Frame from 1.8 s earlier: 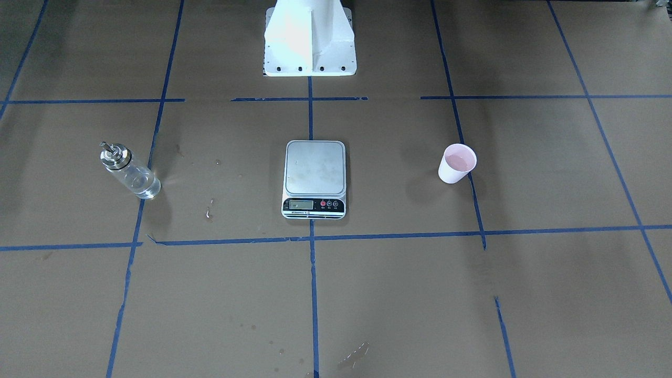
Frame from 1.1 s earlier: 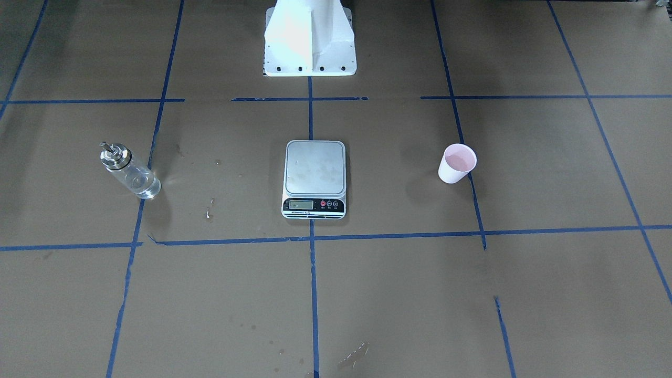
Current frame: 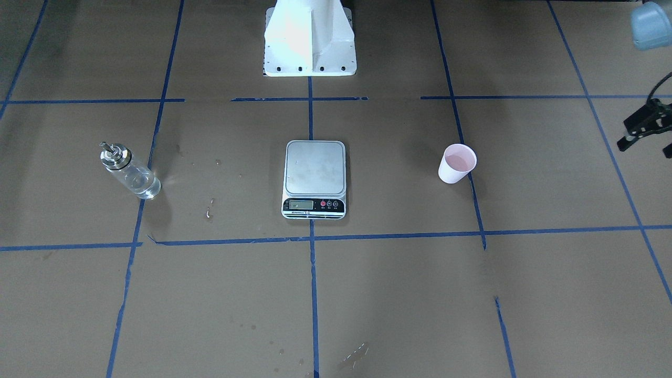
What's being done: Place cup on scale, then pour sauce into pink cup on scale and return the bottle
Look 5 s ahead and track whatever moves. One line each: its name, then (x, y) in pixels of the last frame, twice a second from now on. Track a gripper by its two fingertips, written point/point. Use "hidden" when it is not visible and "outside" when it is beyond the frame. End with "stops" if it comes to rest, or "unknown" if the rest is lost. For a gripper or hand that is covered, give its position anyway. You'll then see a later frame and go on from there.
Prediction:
pink cup: (457, 164) (457, 164) (457, 164) (457, 164) (457, 164) (457, 164) (457, 164) (436, 159) (390, 153) (344, 146) (330, 153)
robot's left gripper: (666, 151)/(623, 144) (587, 144)/(550, 148) (533, 141)/(500, 150) (503, 139)/(471, 148) (488, 144)/(457, 153) (484, 150)/(456, 158) (476, 154)/(460, 158) (464, 150)/(463, 150) (436, 134)/(435, 134) (363, 137)/(362, 138) (330, 148)/(329, 149)

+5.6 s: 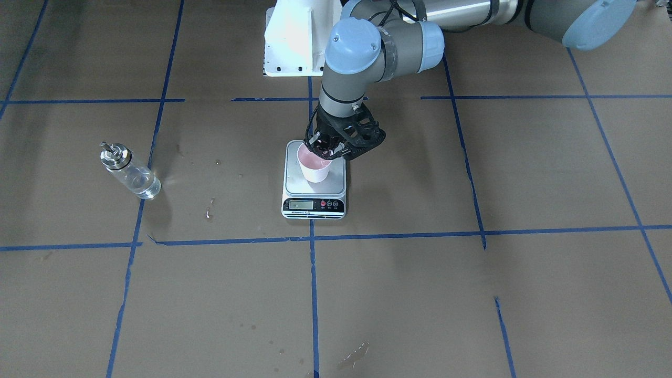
robot's left gripper: (328, 153)/(327, 154) (334, 151)/(325, 156) (353, 127)/(320, 140) (366, 114)/(330, 123) (415, 112)/(375, 116) (475, 115)/(430, 115) (560, 134)/(508, 129) outside/(622, 153) outside/(668, 159) outside outside
robot's right gripper: outside outside outside outside (43, 98)/outside (135, 104)/(92, 107) (144, 109)/(103, 115) (146, 131)/(105, 135) (146, 145)/(106, 148) (155, 157)/(116, 160) (158, 164)/(119, 166)

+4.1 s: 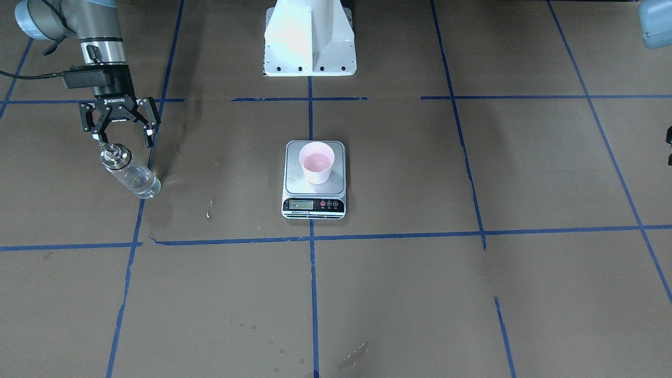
robot's right gripper: (149, 147)/(109, 150) (156, 159)/(116, 162) (159, 165)/(119, 167) (158, 167)/(118, 169) (156, 170)/(115, 172) (160, 175)/(119, 177) (156, 179)/(115, 180) (155, 179)/(114, 181) (154, 182)/(118, 184) (147, 187)/(118, 188) (168, 181)/(136, 184)

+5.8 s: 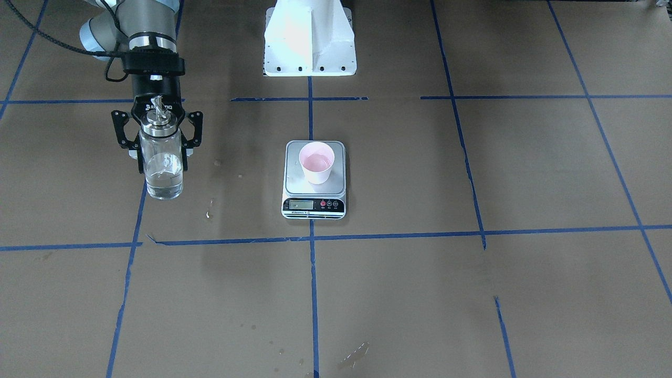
clear glass bottle with metal spout: (162, 153) (192, 154) (219, 156) (218, 164) (218, 171) (227, 167) (235, 163) (236, 157) (235, 148) (237, 150) (240, 152)
robot's right gripper: (184, 172)/(146, 174) (206, 170)/(171, 170) (232, 174)/(205, 170) (221, 186)/(203, 177) (222, 188)/(214, 177) (231, 184)/(228, 172) (232, 180)/(235, 168) (230, 174)/(240, 161) (227, 166)/(242, 150) (229, 161)/(244, 144) (233, 168)/(241, 151)

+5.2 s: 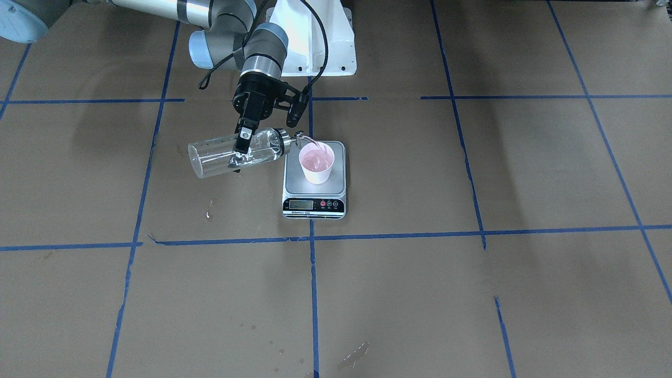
clear glass bottle with metal spout: (240, 152) (245, 148) (250, 143) (244, 140) (208, 140) (171, 145) (135, 159) (113, 167) (112, 168) (111, 169) (118, 169)
robot's right gripper: (238, 172)/(242, 156) (247, 178)/(241, 164) (257, 174)/(242, 163) (263, 155)/(235, 149) (242, 149)/(205, 151) (198, 163)/(162, 165) (148, 178)/(114, 175) (132, 188)/(100, 182) (119, 190)/(90, 184) (131, 187)/(102, 182) (145, 182)/(117, 178)

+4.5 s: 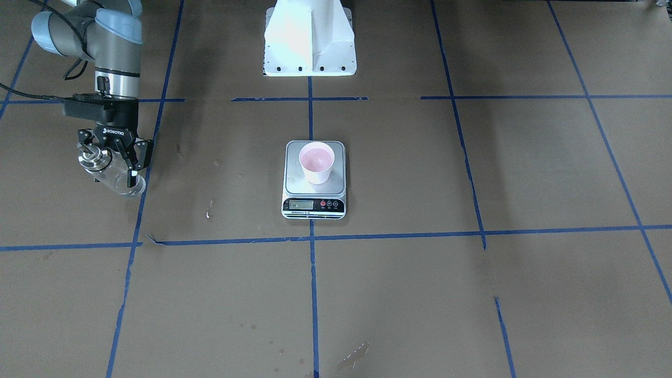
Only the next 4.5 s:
clear glass bottle with metal spout: (111, 169) (118, 170) (125, 170) stops
robot's right gripper: (132, 186)/(104, 181) (146, 182)/(117, 178) (144, 185)/(117, 180) (144, 185)/(116, 180) (149, 183)/(111, 177) (159, 175)/(120, 170) (160, 164)/(121, 159) (157, 147)/(118, 142) (154, 117)/(115, 114) (151, 78)/(108, 72)

